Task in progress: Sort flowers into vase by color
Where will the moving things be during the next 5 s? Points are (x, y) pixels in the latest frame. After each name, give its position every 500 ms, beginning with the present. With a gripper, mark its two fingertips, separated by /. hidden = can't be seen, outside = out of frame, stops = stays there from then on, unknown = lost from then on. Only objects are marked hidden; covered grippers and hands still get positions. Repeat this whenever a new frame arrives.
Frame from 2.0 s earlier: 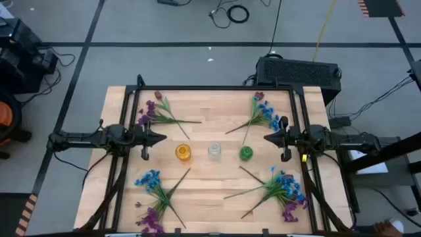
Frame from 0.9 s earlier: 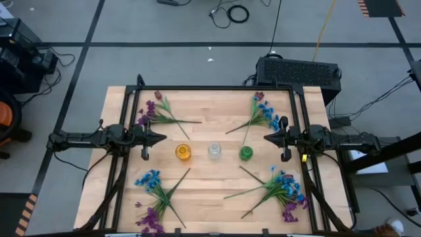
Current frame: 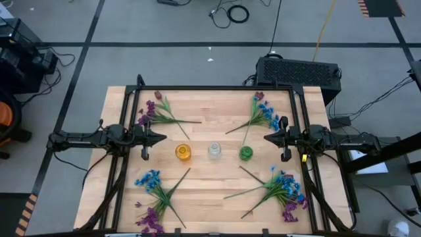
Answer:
robot's right gripper: (264, 137)/(264, 137) (264, 137)/(264, 137) (264, 137)/(264, 137) (264, 137)/(264, 137) (264, 137)/(264, 137) (264, 137)/(264, 137) (264, 137)/(264, 137) (264, 137)/(264, 137) (276, 121)/(276, 121) (265, 106)/(265, 106) (235, 121)/(236, 117)

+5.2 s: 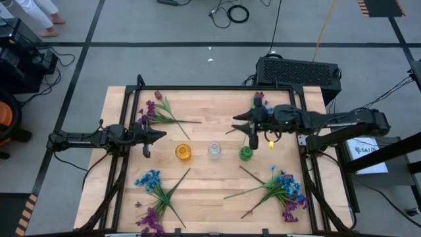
robot's left gripper: (166, 134)/(166, 134) (168, 130)/(168, 130) (167, 112)/(168, 113) (178, 111)/(181, 121) (186, 119)/(188, 128) (188, 121)/(191, 131) stops
robot's right gripper: (231, 126)/(232, 119) (227, 136)/(229, 124) (227, 135)/(228, 127) (230, 131)/(232, 125) (246, 117)/(251, 113) (244, 123)/(251, 119) (242, 123)/(248, 120) (245, 122)/(252, 121) (244, 126)/(251, 124) (247, 125)/(249, 124) (250, 125)/(250, 125)

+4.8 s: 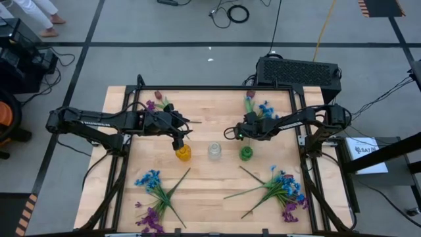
dark red tulip: (249, 112) (243, 108) (233, 92) (214, 95) (202, 113) (202, 123) (199, 126) (193, 126) (189, 128) (201, 130) (210, 132)
robot's left gripper: (189, 121)/(192, 130) (189, 121)/(192, 130) (194, 117)/(197, 127) (204, 122)/(206, 133) (204, 125)/(206, 136) (208, 130)/(208, 142) (213, 132)/(212, 141) (208, 137)/(208, 138) (201, 135)/(201, 136) (214, 140)/(214, 141) (219, 142)/(219, 143)
robot's right gripper: (248, 125)/(250, 124) (248, 121)/(248, 121) (242, 109)/(242, 109) (225, 114)/(225, 114) (212, 131)/(212, 131) (211, 136)/(211, 136) (210, 137)/(210, 137) (212, 136)/(212, 135) (218, 134)/(218, 133) (217, 141)/(218, 130) (210, 144)/(212, 134)

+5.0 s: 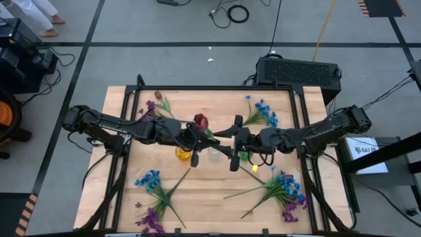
dark red tulip: (210, 132) (209, 131) (212, 128) (216, 122) (219, 121) (220, 123) (220, 123) (222, 123) (222, 122) (221, 121) (226, 114)
robot's left gripper: (219, 142)/(219, 143) (219, 142)/(219, 143) (216, 139)/(216, 147) (216, 139)/(216, 149) (220, 142)/(220, 151) (222, 150)/(222, 152) (217, 147)/(217, 148) (216, 148)/(216, 148) (216, 147)/(216, 148) (210, 144)/(210, 149) (192, 130)/(193, 137)
robot's right gripper: (210, 144)/(212, 134) (211, 139)/(211, 138) (214, 134)/(214, 134) (217, 126)/(217, 125) (217, 133)/(217, 132) (217, 133)/(217, 132) (217, 139)/(218, 133) (216, 139)/(217, 130) (216, 134)/(216, 134) (216, 132)/(216, 132) (217, 131)/(217, 131)

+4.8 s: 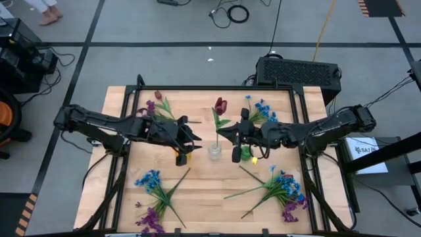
dark red tulip: (219, 117) (237, 108) (245, 102) (225, 108) (219, 111) (217, 112) (213, 113) (211, 115) (212, 118) (216, 125) (218, 127)
robot's left gripper: (201, 140)/(200, 146) (185, 127)/(187, 133) (191, 130)/(193, 136) (192, 132)/(194, 138) (192, 130)/(194, 136) (192, 130)/(194, 136) (192, 130)/(194, 136) (192, 130)/(194, 136) (192, 130)/(194, 136) (190, 130)/(192, 137) (187, 127)/(189, 133)
robot's right gripper: (216, 131)/(216, 131) (223, 127)/(223, 127) (236, 115)/(236, 115) (217, 123)/(217, 123) (215, 126)/(215, 126) (213, 125)/(213, 125) (210, 126)/(210, 126) (210, 127)/(210, 127) (211, 130)/(212, 128) (212, 134)/(216, 128) (216, 135)/(221, 126)

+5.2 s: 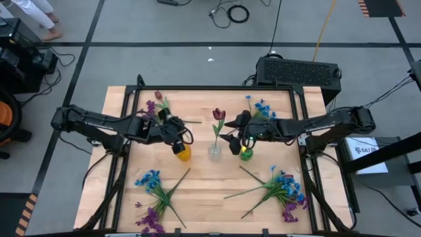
dark red tulip: (169, 111) (169, 111) (169, 111) (169, 111) (169, 111) (169, 111) (169, 111) (170, 112) (169, 110) (174, 106) (180, 101)
purple flower bunch: (160, 118) (160, 118) (160, 118) (160, 118) (160, 118) (160, 118) (160, 118) (159, 118) (157, 118) (168, 117) (179, 115)
robot's left gripper: (184, 124)/(187, 129) (172, 113)/(176, 117) (164, 106)/(169, 107) (166, 110)/(171, 110) (168, 114)/(173, 114) (168, 111)/(173, 110) (168, 113)/(173, 112) (167, 114)/(172, 113) (169, 111)/(169, 111) (179, 97)/(179, 97) (175, 94)/(175, 94)
robot's right gripper: (219, 135)/(224, 125) (229, 134)/(232, 124) (231, 133)/(235, 122) (231, 134)/(235, 122) (231, 136)/(234, 124) stops

